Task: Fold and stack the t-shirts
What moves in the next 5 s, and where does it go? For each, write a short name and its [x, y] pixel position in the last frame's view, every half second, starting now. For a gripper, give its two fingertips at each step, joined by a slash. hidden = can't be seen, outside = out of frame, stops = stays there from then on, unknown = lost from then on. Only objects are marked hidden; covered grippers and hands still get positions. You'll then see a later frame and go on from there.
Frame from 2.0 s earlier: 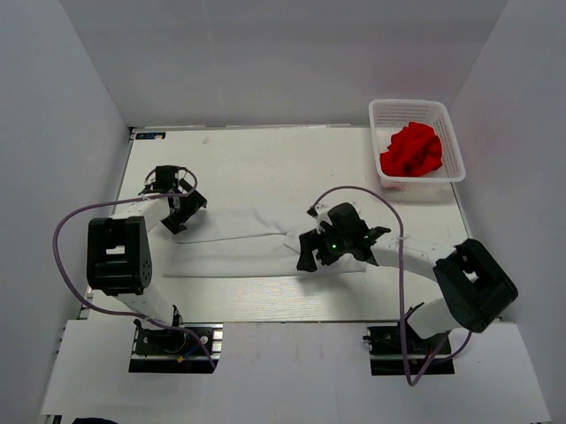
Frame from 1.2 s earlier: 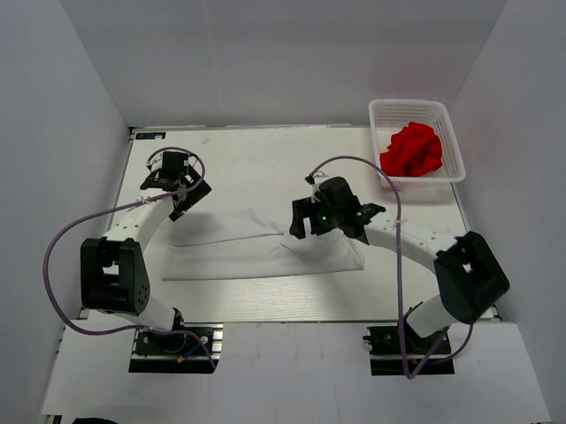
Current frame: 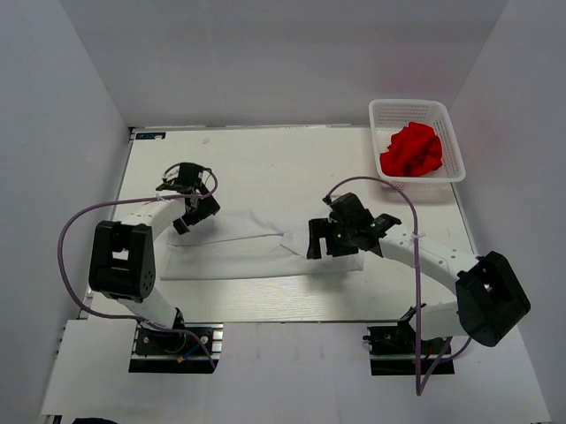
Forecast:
white t-shirt: [263, 246] [263, 242] [264, 232] [263, 225] [262, 225] [256, 232] [255, 234] [267, 217] [278, 202] stops
robot's left gripper: [189, 229]/[212, 214] [190, 230]/[214, 214] [195, 214]/[218, 198] [207, 236]/[231, 225] [229, 261]/[254, 250] [228, 283]/[255, 274] [204, 246]/[231, 233] [206, 247]/[234, 234] [217, 253]/[244, 244] [228, 274]/[251, 268] [245, 278]/[251, 277]
robot's right gripper: [308, 256]/[332, 253] [303, 255]/[328, 253] [308, 215]/[332, 215] [315, 205]/[339, 201] [279, 177]/[297, 172] [264, 185]/[281, 174] [255, 198]/[276, 190] [268, 197]/[291, 196] [278, 176]/[299, 173] [297, 219]/[319, 216] [302, 267]/[323, 267]

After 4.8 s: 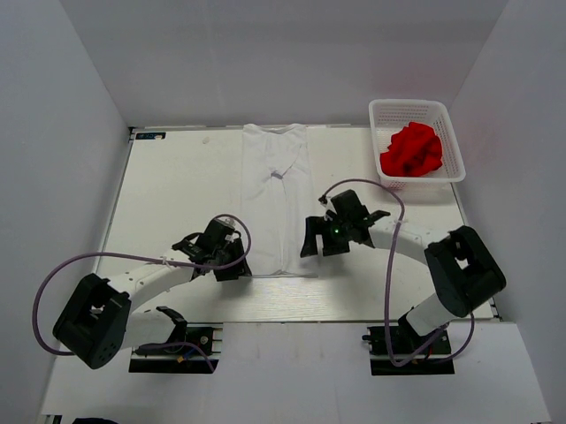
white t-shirt: [279, 201] [279, 201] [279, 197] [279, 182] [278, 175] [278, 172] [278, 172] [278, 172] [278, 172] [279, 174] [283, 190]
robot's left gripper: [238, 277]/[251, 273] [249, 278]/[249, 278] [247, 269]/[247, 269] [255, 209]/[255, 209] [250, 178]/[250, 178] [250, 174]/[250, 174] [232, 144]/[255, 135] [224, 200]/[249, 191] [230, 216]/[251, 208] [248, 217]/[248, 217] [244, 232]/[244, 232]
robot's right gripper: [301, 255]/[322, 254] [310, 273]/[317, 274] [313, 269]/[313, 269] [310, 210]/[310, 210] [307, 178]/[307, 178] [304, 171]/[304, 171] [290, 150]/[310, 151] [304, 198]/[325, 199] [303, 203]/[319, 209] [311, 213]/[311, 213] [319, 226]/[319, 226]

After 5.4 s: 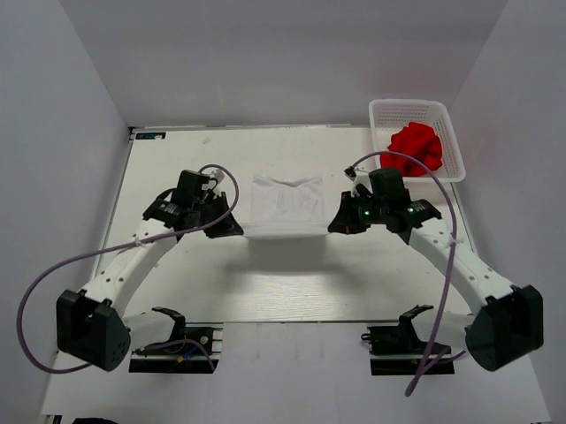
white t-shirt: [287, 208] [287, 221] [289, 218] [291, 210] [291, 206] [289, 205] [289, 205] [289, 205] [285, 205] [285, 205] [268, 201]
robot's left gripper: [241, 231]/[241, 231] [242, 218]/[242, 218] [246, 196]/[246, 196] [253, 179]/[253, 179] [257, 177]/[257, 177] [241, 176]/[266, 169] [273, 199]/[295, 194] [267, 214]/[290, 208] [247, 197]/[273, 193] [241, 200]/[260, 198] [239, 195]/[239, 195]
robot's right gripper: [329, 228]/[329, 228] [331, 222]/[331, 222] [332, 204]/[332, 204] [333, 192]/[333, 192] [327, 183]/[332, 184] [316, 180]/[334, 184] [299, 211]/[315, 214] [301, 221]/[318, 226] [307, 209]/[325, 210] [320, 213]/[341, 213] [326, 219]/[349, 219]

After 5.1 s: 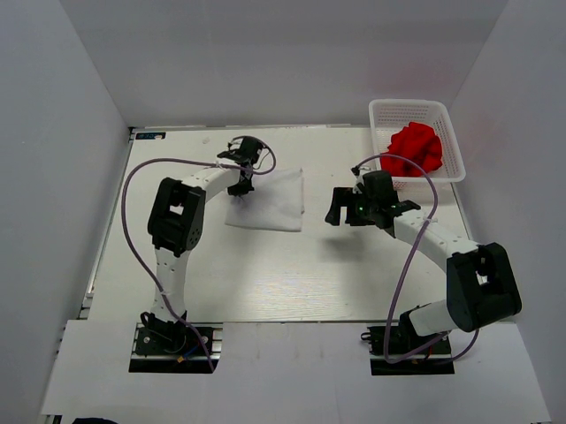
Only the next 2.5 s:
white t-shirt: [266, 201] [200, 172] [172, 160] [163, 158] stops
robot's left gripper: [236, 194]/[236, 194] [173, 166]/[173, 166] [145, 159]/[145, 159] [125, 156]/[148, 154] [168, 161]/[195, 152] [209, 189]/[234, 183]
robot's right gripper: [326, 218]/[349, 218] [324, 212]/[347, 212] [319, 203]/[341, 204] [316, 204]/[338, 205] [320, 206]/[341, 207] [344, 215]/[368, 218]

